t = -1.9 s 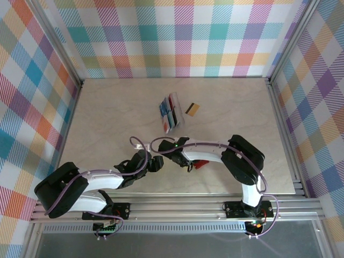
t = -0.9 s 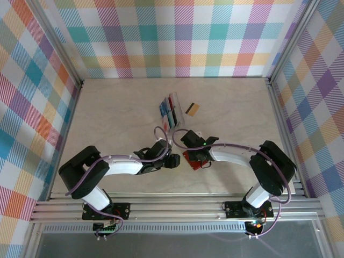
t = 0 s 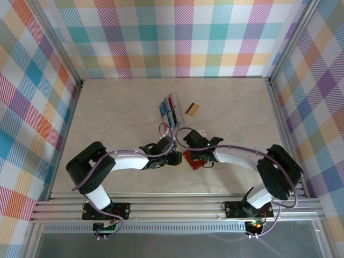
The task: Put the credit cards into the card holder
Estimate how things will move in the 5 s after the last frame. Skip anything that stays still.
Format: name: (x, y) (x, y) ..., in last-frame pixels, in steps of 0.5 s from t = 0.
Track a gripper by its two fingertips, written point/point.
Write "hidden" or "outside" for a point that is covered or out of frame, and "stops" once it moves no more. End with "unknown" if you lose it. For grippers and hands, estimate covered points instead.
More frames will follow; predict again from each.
robot's right gripper: (199, 151)/(199, 151) (195, 160)/(196, 160) (193, 159)/(196, 158) (193, 159)/(199, 158) (194, 159)/(198, 158) (195, 158)/(199, 157) (195, 158)/(198, 157) (196, 157)/(196, 157) (195, 157)/(195, 157) (193, 158)/(193, 158) (193, 160)/(193, 160)

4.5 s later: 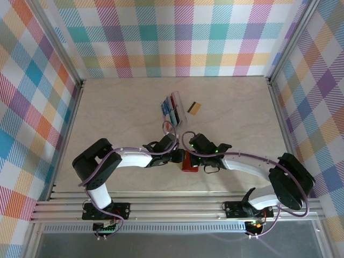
robot's left gripper: (177, 155)/(184, 156) (178, 155)/(184, 156) (178, 155)/(184, 156) (178, 155)/(185, 156) (179, 155)/(185, 156) (183, 158)/(183, 158) (185, 159)/(185, 159) stops

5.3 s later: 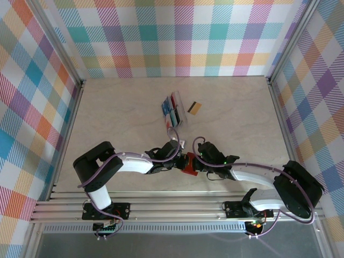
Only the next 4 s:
red leather card holder: (191, 164) (191, 163) (191, 163) (198, 165) (204, 166) stops
robot's left gripper: (187, 160)/(187, 160) (186, 159)/(186, 159) (179, 154)/(182, 154) (162, 131)/(179, 131) (115, 109)/(135, 102) (107, 122)/(126, 117) (107, 127)/(126, 124) (101, 135)/(120, 131) (105, 130)/(124, 127)
robot's right gripper: (194, 163)/(194, 163) (195, 163)/(195, 163) (194, 162)/(194, 162) (190, 161)/(199, 162) (191, 155)/(209, 154) (230, 124)/(252, 126) (232, 125)/(252, 127) (230, 124)/(249, 126) (230, 122)/(249, 123)

